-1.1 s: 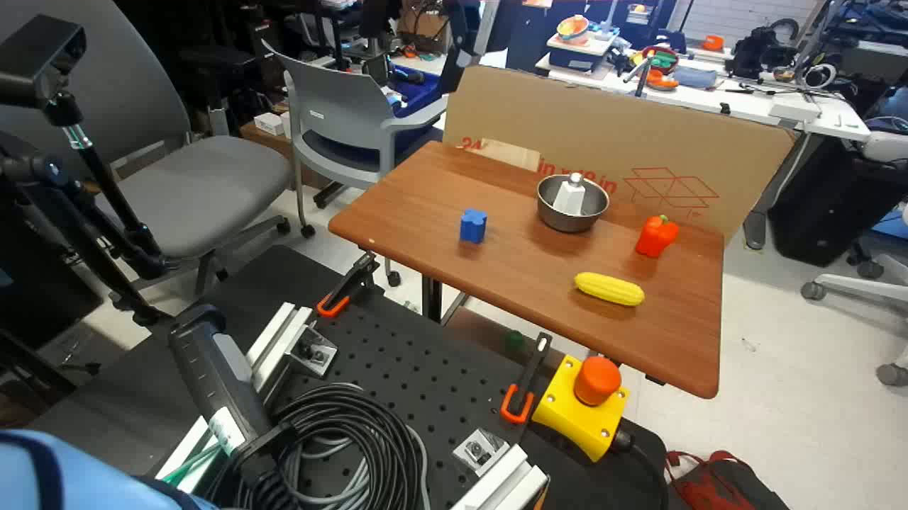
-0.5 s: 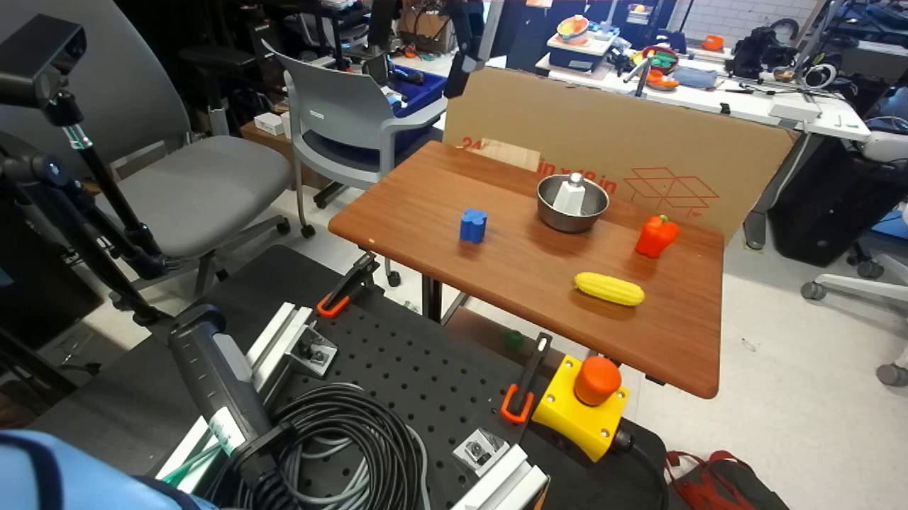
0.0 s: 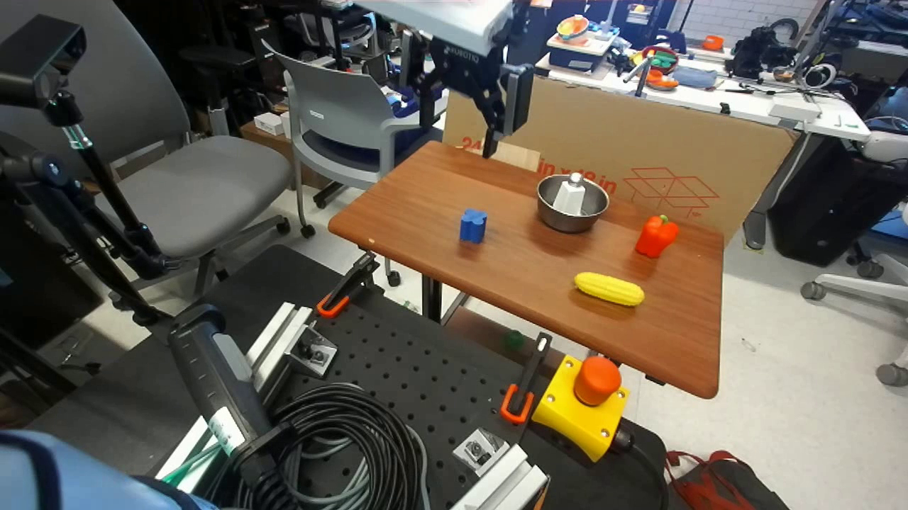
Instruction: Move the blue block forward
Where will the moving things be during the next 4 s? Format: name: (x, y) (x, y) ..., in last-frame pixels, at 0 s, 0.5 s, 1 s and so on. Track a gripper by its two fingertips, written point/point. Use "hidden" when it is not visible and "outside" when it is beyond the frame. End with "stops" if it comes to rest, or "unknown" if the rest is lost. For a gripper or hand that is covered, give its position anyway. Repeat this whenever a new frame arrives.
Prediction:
blue block: (472, 227) (472, 227) (472, 227) (472, 208) (471, 189) (469, 171) (459, 163) (462, 168) (470, 169)
robot gripper: (487, 156)/(427, 126) (519, 205)/(464, 187) (509, 224)/(458, 210) (498, 207)/(457, 195) (486, 190)/(455, 181) (474, 174)/(452, 167) (466, 165)/(443, 160) (471, 168)/(448, 166) (480, 169)/(455, 169)

